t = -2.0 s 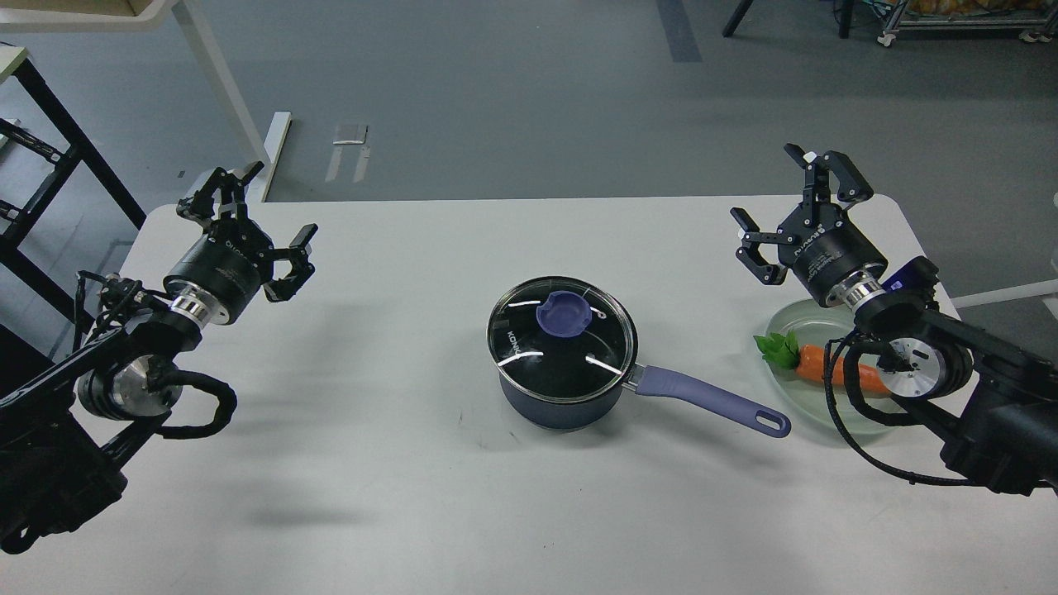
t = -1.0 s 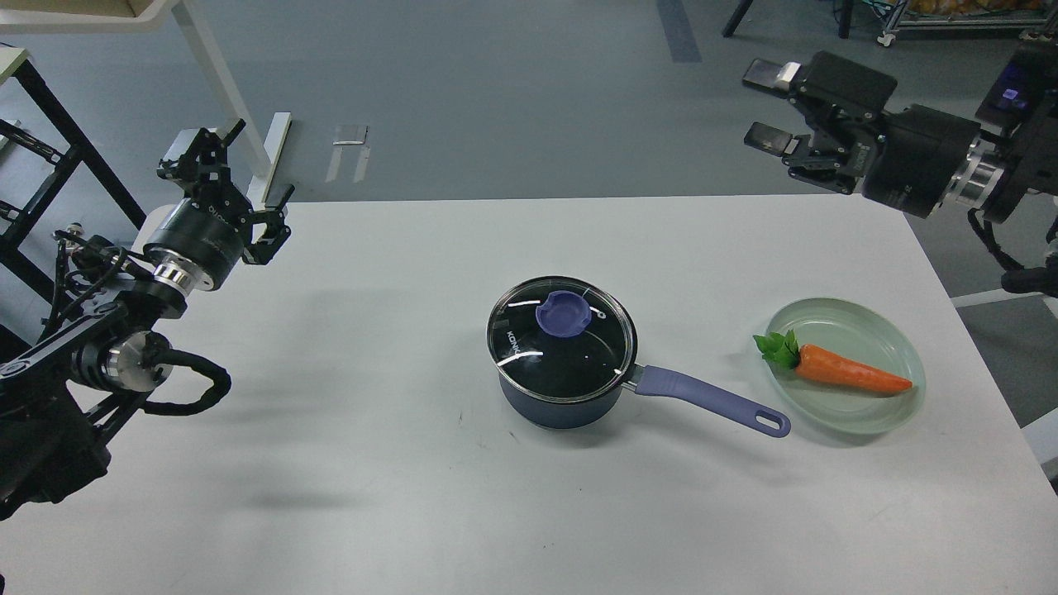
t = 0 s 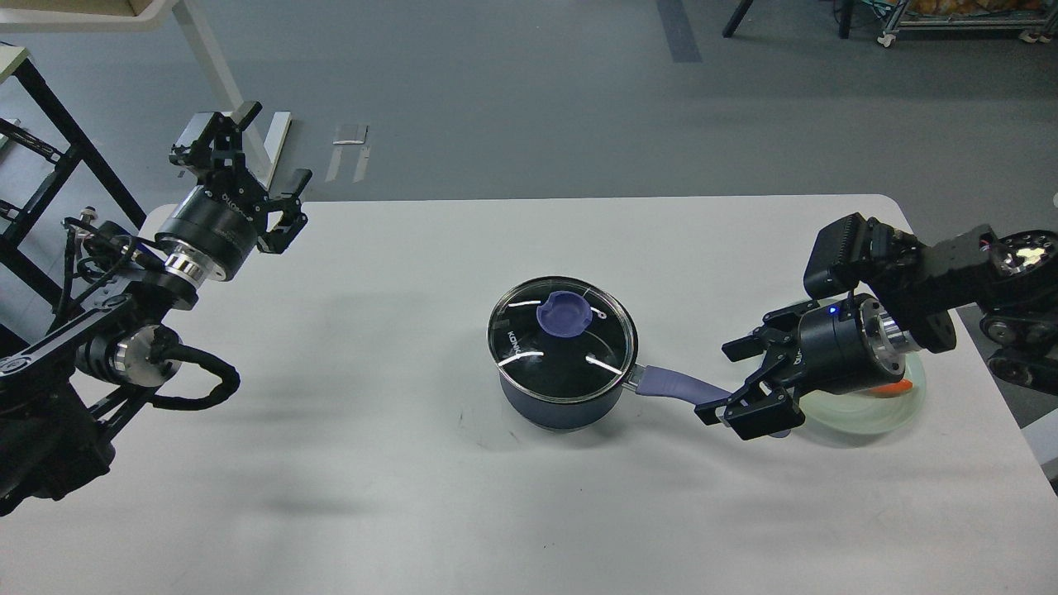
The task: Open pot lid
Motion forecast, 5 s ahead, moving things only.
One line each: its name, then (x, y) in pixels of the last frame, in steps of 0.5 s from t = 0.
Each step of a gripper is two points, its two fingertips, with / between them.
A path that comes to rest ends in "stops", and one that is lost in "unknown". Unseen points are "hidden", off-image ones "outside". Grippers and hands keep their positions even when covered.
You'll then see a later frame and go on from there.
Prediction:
robot's left gripper: (257, 105)/(304, 167) (259, 99)/(308, 162) (258, 98)/(307, 161) (265, 95)/(314, 159) (277, 86)/(321, 151) (494, 59)/(467, 85) (605, 309)/(577, 242) (609, 333)/(588, 263) (601, 339)/(578, 273) (593, 349)/(573, 291) (587, 336)/(579, 314)
robot's right gripper: (696, 416)/(721, 359) (700, 427)/(723, 374) (690, 423)/(703, 391) (694, 423)/(702, 403) stops

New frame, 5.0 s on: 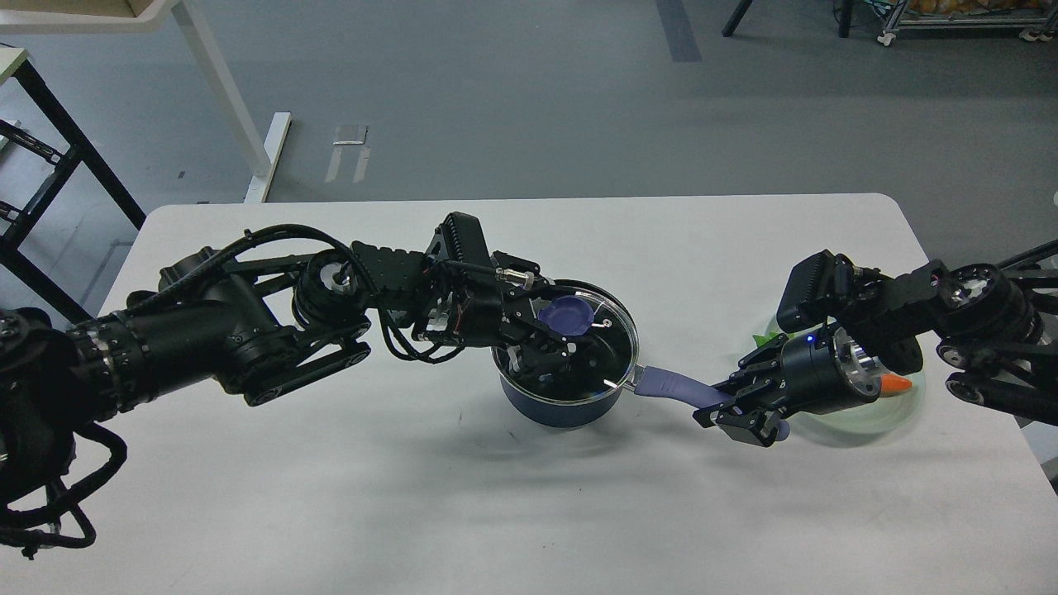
glass lid with blue knob: (565, 342) (522, 294) (465, 229) (319, 330) (271, 381) (274, 390) stops
robot's left gripper: (587, 336)/(579, 314) (594, 301)/(587, 277) (469, 216)/(459, 189) (325, 327)/(315, 304) (288, 375)/(272, 347) (287, 396)/(258, 344) (311, 367)/(271, 319) (230, 112)/(238, 174) (185, 105)/(229, 171) (191, 105)/(234, 171) (197, 105)/(240, 171)
robot's right gripper: (695, 421)/(703, 402) (695, 420)/(703, 402) (695, 420)/(703, 401) (695, 420)/(703, 401) (695, 420)/(703, 401) (694, 420)/(702, 401) (694, 419)/(702, 400) (695, 419)/(703, 399) (694, 427)/(709, 392) (698, 405)/(724, 352) (698, 64)/(729, 87)

